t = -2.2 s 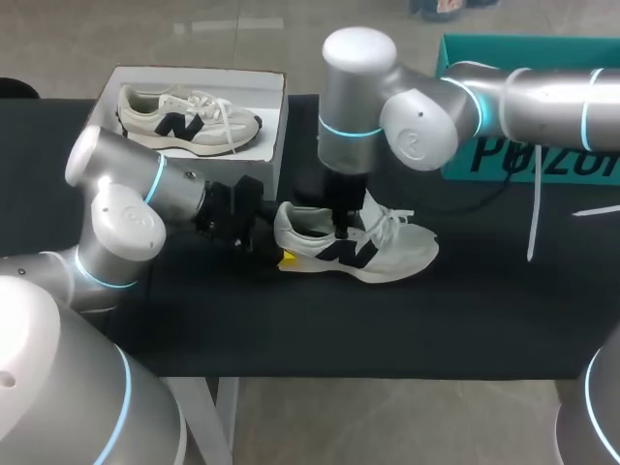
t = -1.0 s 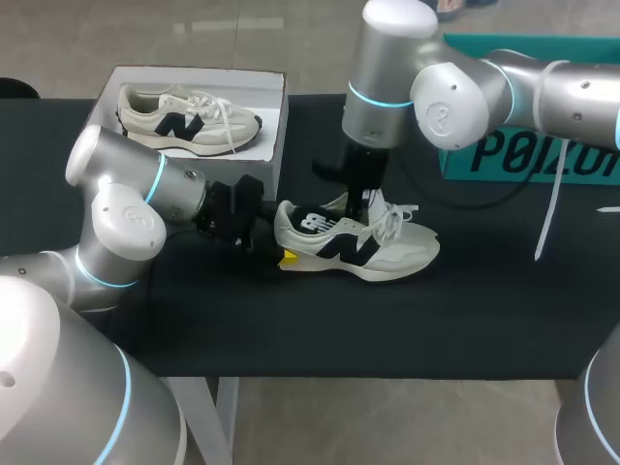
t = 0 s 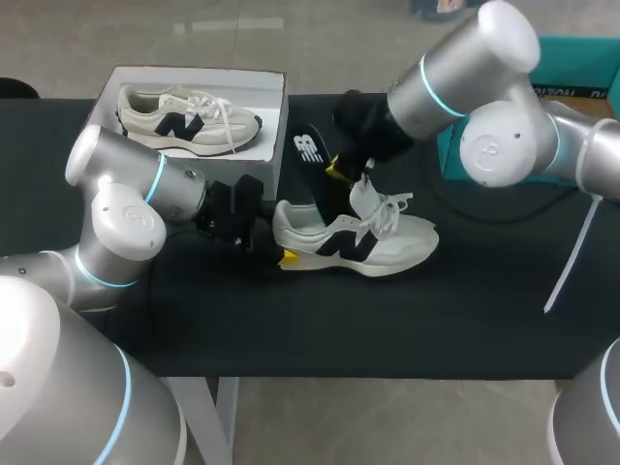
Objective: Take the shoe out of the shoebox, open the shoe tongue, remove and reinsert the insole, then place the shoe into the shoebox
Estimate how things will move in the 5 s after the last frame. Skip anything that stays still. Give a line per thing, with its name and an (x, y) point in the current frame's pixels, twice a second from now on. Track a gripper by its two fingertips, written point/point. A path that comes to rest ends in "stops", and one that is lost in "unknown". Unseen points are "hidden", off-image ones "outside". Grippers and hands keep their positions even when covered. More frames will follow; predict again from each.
black and blue insole: (337, 191) (332, 175) (335, 137) (343, 118) (354, 109) (371, 108) (380, 123) (384, 141) (388, 159) (390, 164) (392, 165)
robot's left gripper: (293, 231)/(296, 259) (293, 231)/(296, 259) (293, 231)/(296, 259) (293, 231)/(296, 259) (293, 231)/(296, 259) (293, 231)/(296, 259) (293, 231)/(296, 259) (293, 231)/(296, 259) (293, 231)/(296, 259) (293, 231)/(296, 259) (282, 222)/(287, 254)
robot's right gripper: (330, 172)/(331, 172) (332, 160)/(332, 159) (335, 116)/(336, 115) (357, 111)/(357, 110) (362, 91)/(362, 91) (380, 91)/(381, 90) (389, 105)/(390, 105) (401, 124)/(401, 123) (399, 137)/(400, 137) (404, 139)/(405, 138) (405, 140)/(406, 139)

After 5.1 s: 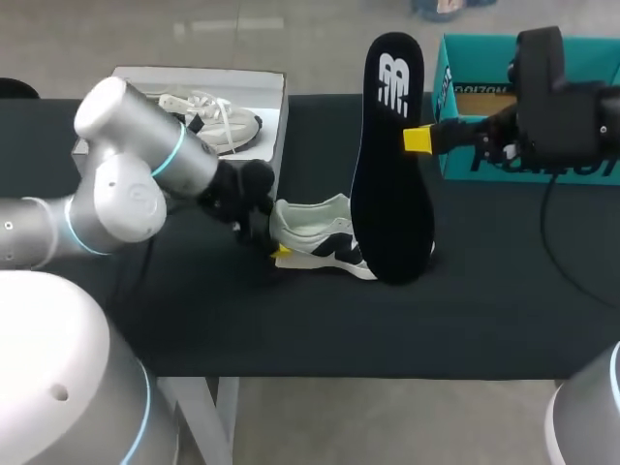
white sneaker: (353, 238) (353, 238) (353, 238) (353, 238) (353, 238) (353, 238) (352, 238) (352, 234) (358, 228) (362, 218) (355, 210)
robot's left gripper: (280, 222)/(286, 254) (275, 219)/(281, 250) (265, 215)/(272, 247) (275, 196)/(273, 234) (277, 190)/(275, 228) (295, 177)/(299, 215) (327, 182)/(329, 212) (341, 213)/(341, 217) (349, 197)/(348, 198) (360, 198)/(359, 198) (360, 188)/(358, 188)

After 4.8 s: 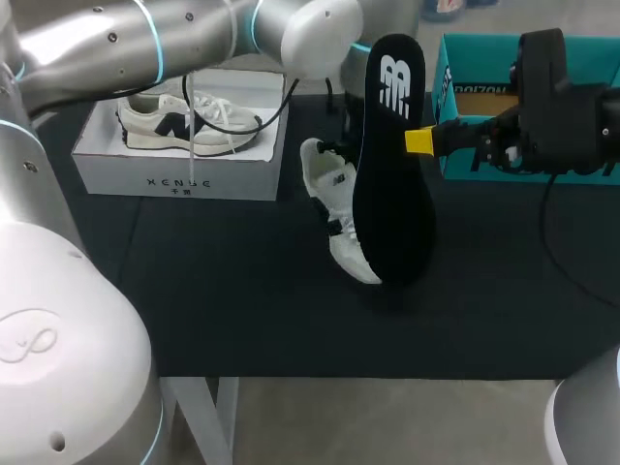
white sneaker: (354, 211) (357, 209) (363, 221) stops
black and blue insole: (393, 166) (393, 166) (393, 166) (393, 166) (396, 160) (408, 138) (423, 112) (434, 95) (431, 114) (421, 115) (405, 113)
robot's left gripper: (356, 191)/(354, 191) (369, 193)/(367, 193) (381, 210)/(372, 210) (403, 154)/(363, 167) (392, 91)/(349, 119) (364, 85)/(317, 118) (352, 79)/(316, 121) (348, 70)/(324, 119) (353, 66)/(335, 116) (355, 69)/(348, 119) (377, 83)/(373, 129)
robot's right gripper: (407, 141)/(407, 141) (407, 141)/(408, 141) (407, 141)/(408, 141) (407, 141)/(408, 141) (407, 141)/(408, 141) (426, 96)/(427, 96) (430, 81)/(431, 81) (462, 55)/(462, 57) (453, 90)/(453, 91) (448, 75)/(448, 77) (418, 81)/(418, 82)

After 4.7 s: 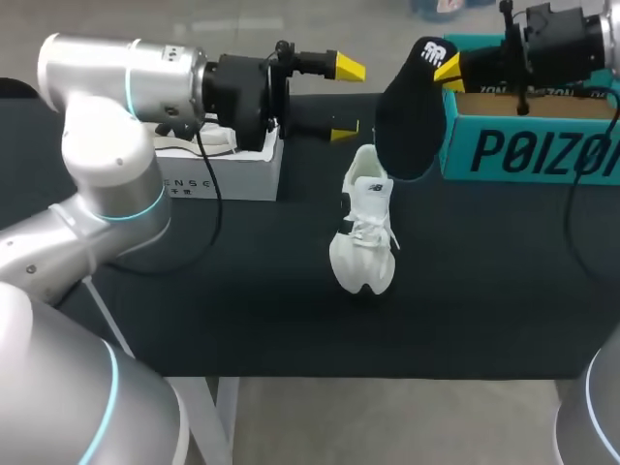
black and blue insole: (415, 110) (398, 115) (394, 110) (394, 106) (390, 91) (384, 73) (379, 56) (379, 56) (380, 54) (379, 44) (378, 46)
robot's left gripper: (364, 78)/(358, 125) (386, 82)/(382, 128) (394, 106)/(393, 118) (402, 110)/(402, 113) (402, 89)/(401, 92) (403, 77)/(403, 81) (380, 52)/(380, 55) (387, 51)/(387, 54) (383, 50)/(383, 53) (385, 31)/(385, 33) (385, 27)/(385, 28)
robot's right gripper: (434, 78)/(434, 79) (412, 82)/(413, 83) (407, 75)/(407, 76) (414, 54)/(419, 75) (428, 32)/(436, 86) (437, 42)/(444, 96) (438, 45)/(445, 99) stops

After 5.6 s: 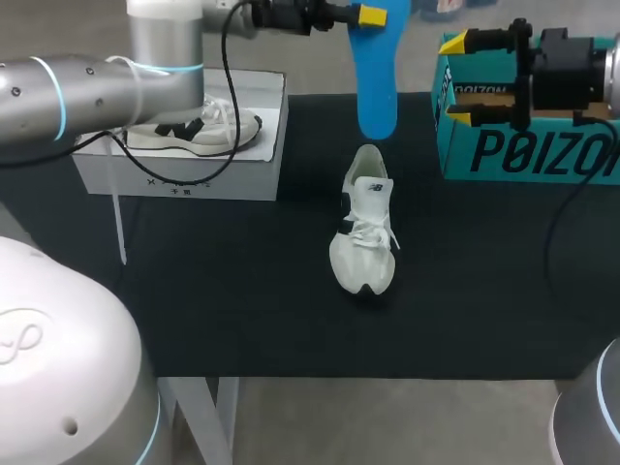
black and blue insole: (378, 48) (378, 55) (378, 61) (378, 68) (381, 76) (388, 85) (394, 90) (398, 91) (401, 94) stops
robot's left gripper: (386, 20)/(385, 20) (386, 20)/(386, 18) (379, 25)/(379, 23) (385, 44)/(385, 41) (384, 45)/(385, 43) (393, 63)/(393, 61) (399, 67)/(399, 65) (402, 61)/(403, 58) (406, 68)/(406, 65) stops
robot's right gripper: (440, 52)/(446, 106) (438, 54)/(445, 108) (441, 46)/(453, 96) (453, 9)/(477, 50) (447, 9)/(482, 45) (416, 4)/(465, 37) (395, 16)/(458, 28) (386, 22)/(452, 21) (378, 24)/(444, 18) (382, 27)/(449, 23) (384, 25)/(451, 24)

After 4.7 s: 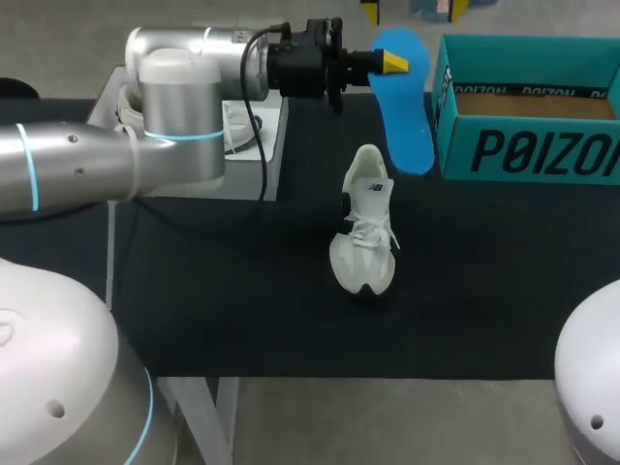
black and blue insole: (403, 98) (405, 94) (398, 93) (389, 95) (384, 97) (382, 96) (381, 96) (381, 97) (385, 89) (388, 78) (388, 75)
robot's left gripper: (407, 71)/(407, 68) (411, 66)/(411, 64) (406, 67)/(406, 65) (397, 67)/(397, 65) (389, 68)/(389, 66) (387, 69)/(388, 66) (386, 68)/(386, 66) (386, 71)/(386, 68) (392, 65)/(393, 64) (396, 58)/(396, 57) (400, 60)/(400, 61)
robot's right gripper: (379, 24)/(446, 22) (385, 25)/(451, 25) (378, 2)/(443, 14) (396, 9)/(454, 30) (429, 13)/(474, 47) (449, 19)/(473, 62) (466, 33)/(466, 83) (474, 30)/(465, 79) (475, 36)/(465, 85) stops

